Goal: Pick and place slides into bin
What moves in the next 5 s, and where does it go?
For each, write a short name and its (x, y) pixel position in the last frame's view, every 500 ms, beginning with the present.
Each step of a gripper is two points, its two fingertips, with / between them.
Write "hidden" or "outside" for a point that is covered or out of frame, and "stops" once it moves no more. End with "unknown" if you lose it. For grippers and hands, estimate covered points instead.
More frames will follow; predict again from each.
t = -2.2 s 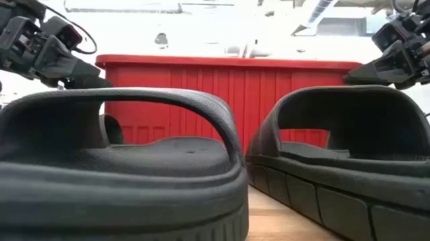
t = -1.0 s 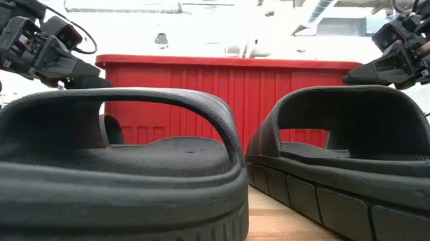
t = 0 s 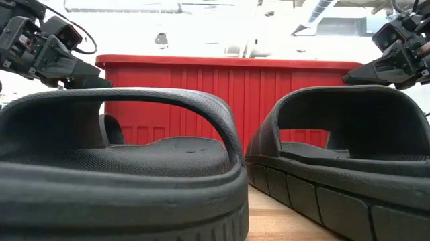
robot's left gripper: (112, 87)/(100, 77) (112, 87)/(100, 77) (115, 89)/(109, 75) (105, 70)/(98, 44) (37, 7)/outside (2, 80)/outside (10, 103)/(10, 88) (27, 118)/(35, 108) (18, 139)/(28, 136) (18, 158)/(29, 158) (19, 159)/(29, 159)

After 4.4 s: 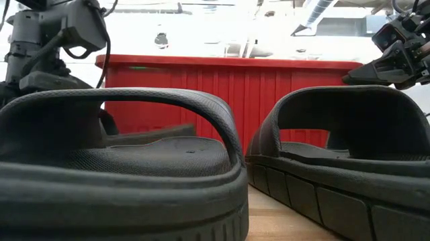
black slide sandal: (98, 139) (98, 139) (98, 139) (101, 138) (107, 133) (112, 116) (123, 78) hidden (189, 11) hidden hidden
black textured slide sandal: (120, 169) (120, 169) (120, 169) (118, 167) (122, 164) (132, 163) stops
robot's left gripper: (19, 157)/(30, 157) (18, 159)/(29, 159) (20, 159)/(25, 159) (24, 155)/(24, 155) (33, 128)/(33, 128) (44, 86)/(44, 86) (69, 50)/(69, 50) outside outside (157, 9)/(157, 9) (174, 25)/(174, 25)

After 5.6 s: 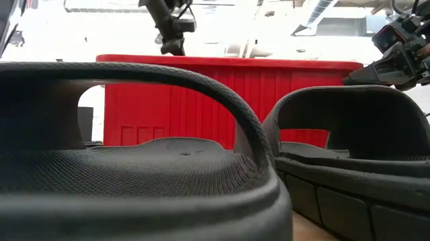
robot's left gripper: (185, 61)/(185, 61) (179, 71)/(179, 71) (186, 80)/(186, 80) (197, 103)/(197, 103) (196, 104)/(196, 104) (197, 105)/(197, 105) (199, 104)/(197, 106) (197, 103)/(195, 105) (203, 93)/(203, 95) (220, 39)/(222, 38) outside

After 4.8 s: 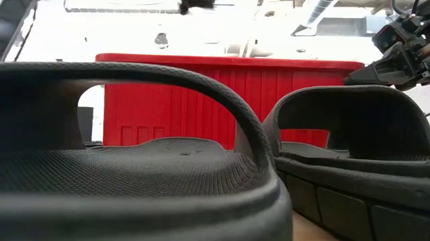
black slide sandal: (351, 161) (351, 161) (351, 161) (351, 161) (351, 161) (351, 161) (351, 161) (351, 161) (351, 161) (350, 160) (348, 145)
robot's left gripper: (211, 5)/(212, 1) outside outside outside outside outside outside outside outside outside outside
robot's right gripper: (346, 79)/(342, 83) (346, 79)/(342, 83) (346, 79)/(342, 83) (346, 79)/(342, 83) (346, 79)/(342, 82) (347, 77)/(342, 81) (346, 17)/(342, 26) (329, 4)/(325, 15) (329, 41)/(326, 50) (316, 93)/(314, 101) (308, 149)/(304, 153)

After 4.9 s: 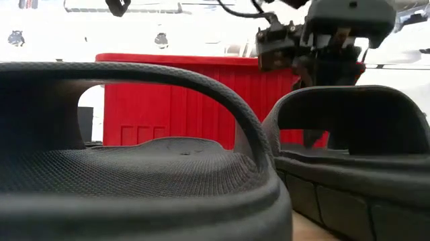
black slide sandal: (350, 158) (341, 95) (344, 167) (346, 152) (348, 137) (351, 122) (351, 126) (351, 121) (350, 132) (345, 164) (336, 153)
robot's right gripper: (308, 138)/(304, 144) (316, 157)/(311, 159) (306, 141)/(302, 145) (286, 123)/(282, 127) (310, 153)/(300, 153) (310, 164)/(300, 163) (296, 163)/(287, 162) (300, 182)/(299, 182) (290, 163)/(290, 163) (295, 155)/(295, 155) (280, 116)/(280, 116)

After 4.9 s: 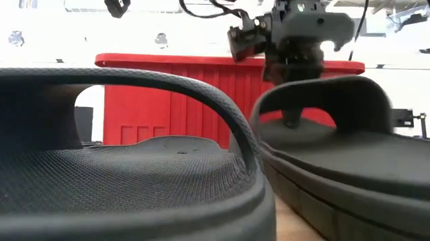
black slide sandal: (341, 157) (312, 134) (282, 107) (251, 79) (226, 57) (222, 57) (217, 54) (214, 52) (210, 49) (209, 47) (202, 45)
robot's left gripper: outside outside outside outside outside outside (194, 12)/(194, 6) (195, 11)/(196, 4) (195, 9)/(196, 0) (201, 23)/(204, 7) (212, 17)/(212, 14)
robot's right gripper: (285, 127)/(285, 127) (270, 78)/(270, 78) (252, 35)/(252, 35) (240, 19)/(240, 19) (238, 21)/(238, 21) (230, 19)/(230, 19) (226, 17)/(226, 17) (221, 12)/(221, 12) stops

